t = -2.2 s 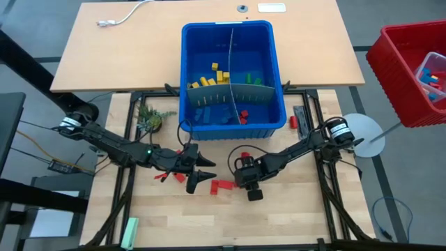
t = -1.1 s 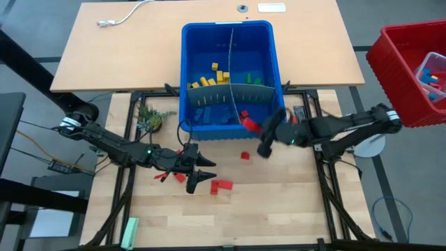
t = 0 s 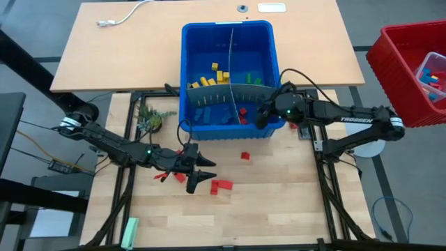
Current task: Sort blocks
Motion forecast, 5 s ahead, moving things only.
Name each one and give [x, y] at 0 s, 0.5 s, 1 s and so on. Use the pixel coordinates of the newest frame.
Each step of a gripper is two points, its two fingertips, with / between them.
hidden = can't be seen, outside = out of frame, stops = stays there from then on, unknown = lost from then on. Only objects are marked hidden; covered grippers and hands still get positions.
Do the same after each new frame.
red rectangular block: [225, 185] [225, 185] [225, 185] [225, 184] [225, 182] [225, 181] [225, 178] [233, 150] [248, 113] hidden hidden
robot's right gripper: [251, 106]/[259, 97] [237, 148]/[239, 137] [226, 177]/[226, 166] [223, 193]/[223, 182] [223, 187]/[224, 176] [225, 185]/[226, 177] [225, 183]/[226, 178] [228, 159]/[229, 153] [247, 108]/[252, 103] [250, 102]/[256, 96] [236, 129]/[241, 119]

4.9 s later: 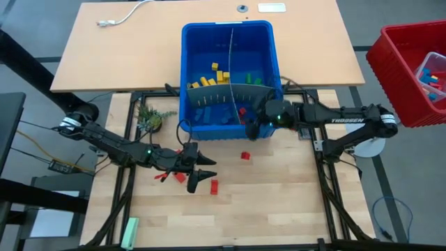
robot's right gripper: [239, 118]/[245, 109] [225, 166]/[227, 155] [217, 183]/[218, 175] [212, 182]/[213, 174] [214, 184]/[215, 177] [214, 183]/[214, 180] [214, 181]/[214, 181] [210, 183]/[210, 176] [208, 188]/[209, 181] [214, 187]/[214, 181] [220, 180]/[221, 175]

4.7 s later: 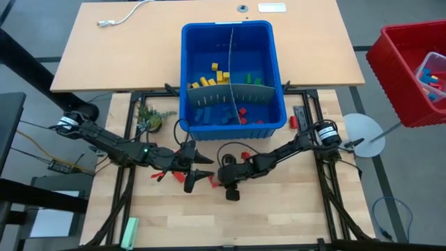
red arch block: [213, 181] [212, 179] [210, 177] [208, 170] [208, 168] hidden hidden hidden [211, 176] stops
robot's right gripper: [219, 185]/[219, 180] [219, 188]/[219, 184] [217, 185]/[217, 183] [209, 179]/[209, 177] [204, 174]/[203, 164] [200, 173]/[199, 165] [204, 176]/[203, 170] [213, 181]/[211, 173] [212, 181]/[211, 173] [215, 183]/[214, 177] [215, 178]/[215, 177]

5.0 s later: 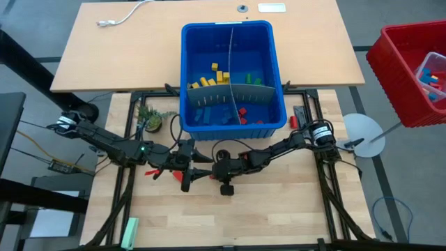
red arch block: [213, 174] [229, 146] [244, 117] [253, 100] hidden hidden [261, 112] stops
red cube: [245, 155] [245, 155] [245, 155] [245, 155] [245, 155] [245, 155] [245, 155] [245, 155] [245, 155] [245, 157] [246, 146]
robot's right gripper: [215, 178]/[215, 177] [216, 175]/[216, 174] [234, 132]/[234, 131] [255, 101]/[256, 99] [249, 116]/[253, 109] [248, 153]/[249, 146] [247, 163]/[248, 156] [251, 158]/[253, 151] [245, 161]/[248, 150] [241, 162]/[243, 153] [236, 163]/[237, 158]

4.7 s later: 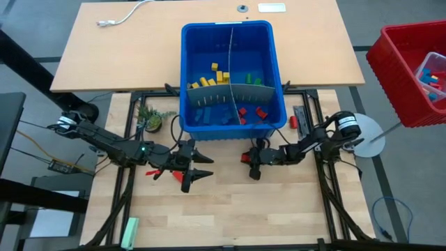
red cube: [245, 158] [247, 137] [248, 117] [248, 106] stops
small red block: hidden hidden hidden hidden [179, 154] hidden hidden hidden [206, 144] [222, 119] [245, 102]
robot's left gripper: [214, 163]/[213, 174] [214, 163]/[213, 174] [214, 162]/[213, 173] [208, 161]/[208, 171] [179, 146]/[184, 154] [175, 144]/[182, 154] [177, 149]/[183, 159] [178, 153]/[181, 157] [195, 162]/[197, 168] [222, 114]/[225, 121] [247, 99]/[250, 105]
robot's right gripper: [241, 161]/[242, 156] [232, 159]/[233, 152] [247, 107]/[254, 100] [238, 129]/[248, 116] [227, 168]/[232, 157] [222, 173]/[226, 163] stops

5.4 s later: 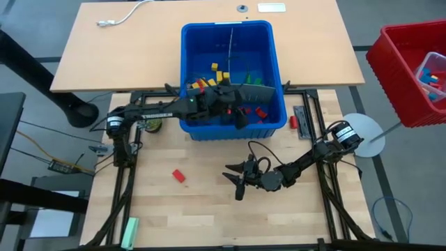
red rectangular block: [178, 176] [178, 176] [178, 176] [178, 176] hidden hidden hidden hidden [229, 128] [244, 98] [246, 109]
robot's left gripper: [245, 95]/[250, 106] [221, 101]/[225, 115] [193, 138]/[192, 152] [179, 161]/[177, 173] [175, 166]/[171, 176] [182, 172]/[176, 181] [182, 173]/[177, 181] [194, 172]/[192, 178] [230, 117]/[232, 125] [245, 91]/[249, 98] [248, 89]/[253, 99]

